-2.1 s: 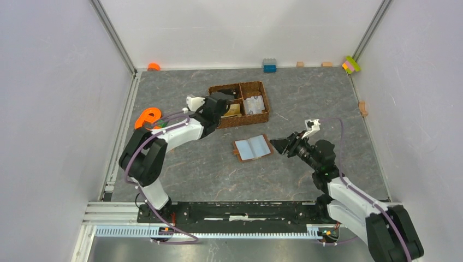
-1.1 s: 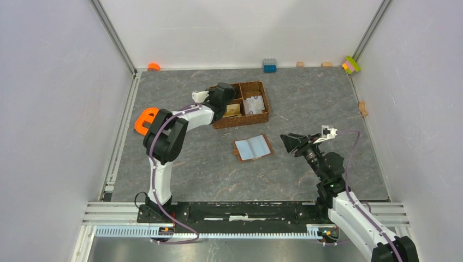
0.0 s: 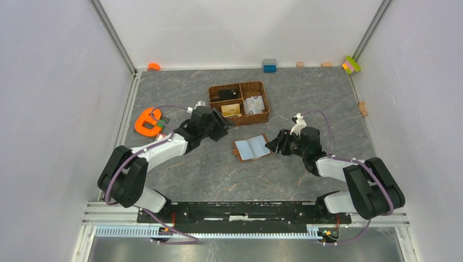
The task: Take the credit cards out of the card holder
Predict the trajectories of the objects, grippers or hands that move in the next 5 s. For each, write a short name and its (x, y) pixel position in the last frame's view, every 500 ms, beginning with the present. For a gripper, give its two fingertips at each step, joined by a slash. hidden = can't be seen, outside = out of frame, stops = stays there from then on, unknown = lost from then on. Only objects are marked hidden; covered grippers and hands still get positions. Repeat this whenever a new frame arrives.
robot's left gripper: (227, 131)/(234, 124) (229, 145)/(238, 141) (236, 151)/(241, 150) (239, 150)/(239, 150) (237, 150)/(237, 150) (236, 150)/(236, 150) (238, 149)/(238, 149) (241, 148)/(241, 148) stops
robot's right gripper: (266, 144)/(274, 145) (266, 144)/(271, 144) (264, 145)/(268, 144) (263, 143)/(263, 143) (258, 144)/(259, 144) (252, 143)/(253, 142) (248, 151)/(251, 149) (246, 154)/(256, 149) (248, 153)/(258, 147) (247, 151)/(257, 146) (258, 144)/(270, 139)

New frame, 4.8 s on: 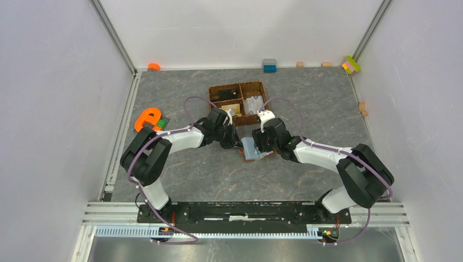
robot's left gripper: (243, 147)/(243, 147) (243, 148)/(243, 148) (243, 148)/(243, 148) (243, 148)/(243, 148) (243, 148)/(243, 148) (244, 148)/(244, 148) (243, 148)/(243, 148) (243, 148)/(243, 148) (237, 145)/(238, 144) (232, 141)/(240, 139) (236, 139)/(244, 138)
robot's right gripper: (256, 145)/(268, 140) (262, 139)/(275, 134) (249, 150)/(260, 143) (248, 149)/(257, 143) (254, 142)/(260, 139) (253, 143)/(267, 137) (259, 142)/(265, 138) (260, 147)/(262, 146) (258, 144)/(258, 144) (259, 145)/(259, 145) (263, 141)/(263, 141)

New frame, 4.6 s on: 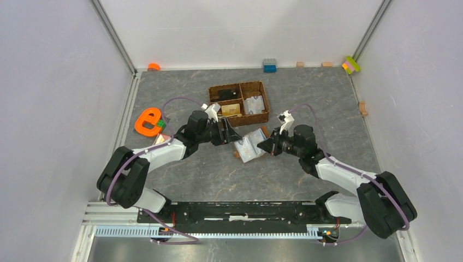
brown card holder with clear sleeves: (252, 145) (255, 142) (258, 139) (257, 137) (256, 138) (256, 138) (256, 136) (251, 139) (249, 141) (251, 141) (254, 142)
white credit card: (245, 148) (247, 145) (249, 142) (248, 141) (247, 141) (247, 142) (247, 140) (245, 143) (244, 145) (245, 143) (247, 139)
robot's left gripper: (233, 140)/(242, 138) (238, 139)/(246, 137) (246, 138)/(246, 138) (244, 137)/(244, 137) (242, 137)/(242, 137) (227, 135)/(234, 135) (241, 142)/(247, 143) (247, 142)/(250, 144) (250, 143)/(250, 143) (249, 142)/(249, 142) (246, 140)/(246, 140)

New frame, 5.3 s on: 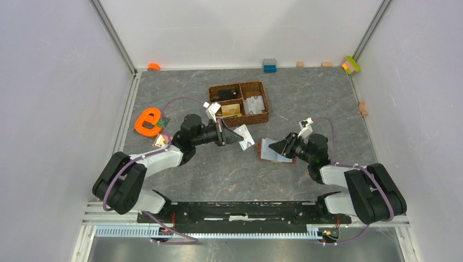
white credit card: (245, 137) (245, 137) (249, 136) (251, 139) (252, 124) (250, 104) (251, 100) (252, 104) stops
robot's left gripper: (243, 138)/(243, 138) (243, 137)/(243, 137) (248, 138)/(248, 138) (250, 142)/(251, 143) (230, 134)/(239, 134) (222, 116)/(232, 113) (226, 122)/(235, 120) (226, 122)/(237, 119) (217, 129)/(232, 123) (235, 134)/(248, 130) (241, 138)/(254, 134)
robot's right gripper: (270, 145)/(272, 146) (267, 139)/(275, 136) (256, 148)/(259, 141) (257, 144)/(257, 144) (257, 128)/(257, 128) (253, 102)/(253, 102) (254, 101)/(254, 101) (254, 103)/(263, 103) (277, 126)/(295, 127) (281, 143)/(298, 147) (277, 146)/(283, 147)

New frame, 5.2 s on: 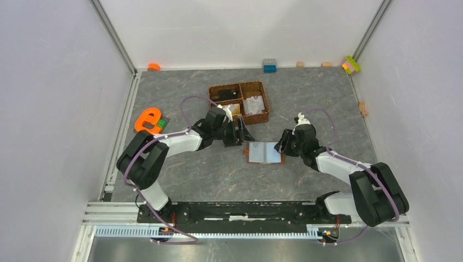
robot's left gripper: (242, 144)/(254, 140) (245, 151)/(255, 149) (239, 151)/(249, 150) (248, 152)/(248, 152) (248, 151)/(248, 151) (248, 151)/(248, 151) (248, 151)/(248, 151) (248, 151)/(248, 151) (247, 150)/(247, 150) (245, 150)/(250, 149) (244, 150)/(251, 148)
robot's right gripper: (276, 146)/(284, 148) (278, 146)/(286, 148) (278, 146)/(286, 148) (277, 147)/(284, 149) (273, 148)/(281, 149) (267, 148)/(277, 149) (264, 150)/(274, 150) (261, 149)/(274, 149) (271, 149)/(275, 150) stops

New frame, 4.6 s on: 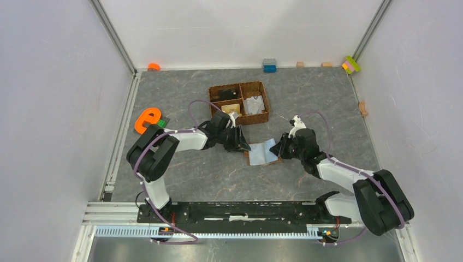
brown card holder with clear sleeves: (263, 153) (264, 145) (265, 142) (267, 143) (267, 144) (267, 145) (266, 145) (265, 145) stops
robot's left gripper: (244, 151)/(250, 149) (245, 146)/(252, 144) (249, 139)/(254, 139) stops
robot's right gripper: (272, 149)/(273, 149) (272, 144)/(273, 144) (275, 137)/(277, 137) (274, 139)/(276, 138) (277, 139)/(278, 139) (274, 139)/(288, 135) (257, 149)/(270, 139) (256, 149)/(266, 142) (267, 144)/(278, 140) (279, 134)/(292, 132) (261, 146)/(267, 141)

